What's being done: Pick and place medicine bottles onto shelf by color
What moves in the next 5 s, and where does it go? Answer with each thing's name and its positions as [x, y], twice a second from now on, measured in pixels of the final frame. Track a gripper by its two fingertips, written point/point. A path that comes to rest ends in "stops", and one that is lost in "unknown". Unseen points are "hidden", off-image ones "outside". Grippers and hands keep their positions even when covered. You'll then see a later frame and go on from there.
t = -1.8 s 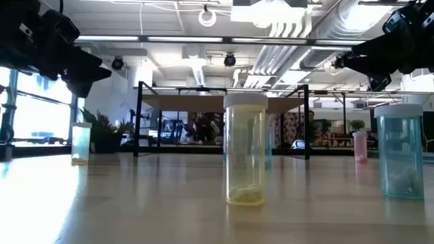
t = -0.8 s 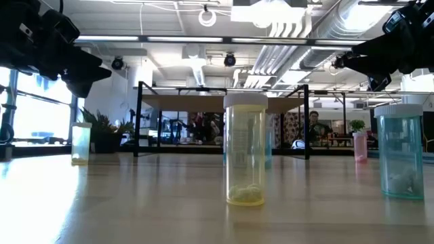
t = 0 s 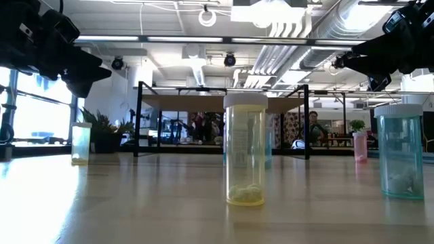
yellow pill bottle: [81, 144] [81, 144] [81, 144] [81, 144] [81, 144] [81, 144] [81, 144] [82, 144] [91, 136] [138, 92] [173, 54]
robot's left gripper: [110, 74]/[101, 64] [111, 76]/[104, 65] [117, 85]/[116, 66] [121, 24]/[118, 3] [103, 48]/[99, 31] [89, 96]/[82, 88] [88, 123]/[82, 121] [85, 135]/[82, 136] [89, 135]/[87, 134] [145, 84]/[147, 79] [177, 47]/[181, 42]

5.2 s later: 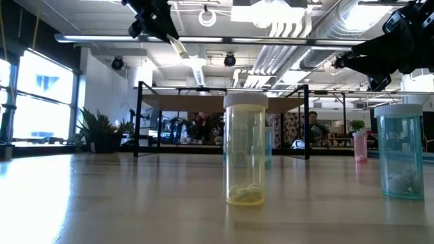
yellow pill bottle: [177, 45] [167, 53] [170, 85] [171, 93] stops
robot's left gripper: [173, 42]/[177, 39] [165, 54]/[169, 51] [168, 82]/[172, 80] [166, 90]/[171, 89] [167, 90]/[172, 89] [166, 82]/[172, 80] [173, 53]/[178, 48] [195, 26]/[199, 15] [198, 25]/[202, 10] [196, 12]/outside [195, 10]/outside
robot's right gripper: [353, 50]/[345, 62] [353, 50]/[345, 62] [353, 50]/[345, 62] [352, 41]/[344, 55] [352, 30]/[344, 47] [353, 5]/[345, 24] outside/[351, 8] outside outside outside/[359, 9] [408, 9]/[363, 55]

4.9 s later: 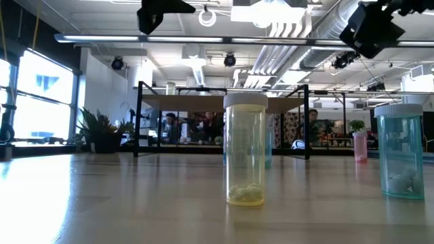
teal pill bottle: [400, 151] [400, 151] [398, 151] [396, 151] [349, 108] [288, 52] [284, 56] [280, 60] [279, 68] [279, 77] [279, 86]
robot's left gripper: [195, 9]/outside [186, 22]/[190, 7] [173, 20]/[176, 5] [171, 21]/[174, 7] [167, 27]/[170, 13] [166, 29]/[169, 17] [164, 31]/[168, 17] [161, 33]/[164, 19] [154, 35]/[157, 20] [152, 33]/[154, 17] [151, 33]/[152, 15]
robot's right gripper: outside/[363, 41] [432, 58]/[373, 98] [431, 97]/[367, 125] [412, 118]/[371, 134] [388, 92]/[370, 105] [281, 27]/[280, 38] [273, 32]/[274, 37] [276, 45]/[279, 48] [272, 76]/[275, 79] [272, 79]/[275, 82] [273, 80]/[277, 83]

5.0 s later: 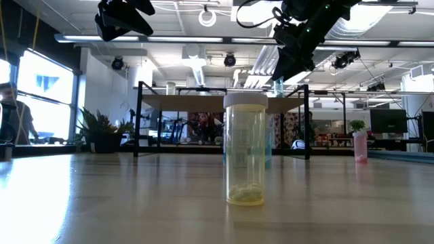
robot's left gripper: [151, 33]/[152, 15] [146, 30]/[146, 11] [116, 32]/[118, 6] [48, 15]/outside outside outside [28, 9]/outside [34, 22]/[26, 1] [28, 24]/[20, 2] outside outside
robot's right gripper: [273, 80]/[277, 83] [272, 76]/[277, 79] [278, 56]/[283, 60] [285, 54]/[289, 59] [287, 56]/[292, 61] [290, 59]/[295, 64] [290, 60]/[296, 64] [290, 60]/[296, 64] [292, 61]/[298, 66] stops

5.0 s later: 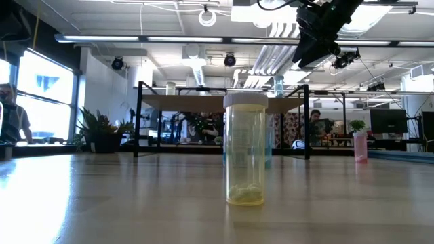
white labelled medicine bottle: hidden hidden hidden [56, 81] [139, 63] [165, 57] [168, 55] [166, 67] [165, 78] stops
robot's left gripper: outside outside outside [80, 58]/[75, 41] [148, 52]/[151, 42] [169, 43]/[170, 37] [172, 40]/[171, 38] [170, 59]/[165, 57] [171, 70]/[166, 69] [171, 73]/[165, 71] [177, 70]/[172, 70]

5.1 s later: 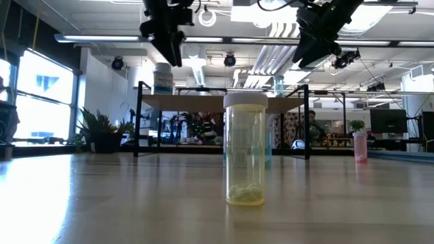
robot's left gripper: [180, 66]/[174, 66] [182, 39]/[181, 35] [183, 19]/[185, 7] [179, 15]/[183, 0] [182, 12]/outside [180, 2]/outside outside outside outside outside [168, 1]/outside
robot's right gripper: [293, 62]/[299, 67] [288, 52]/[292, 59] [285, 27]/[285, 37] [318, 22]/[313, 39] [401, 11]/[397, 36] outside outside outside outside outside outside/[412, 17]

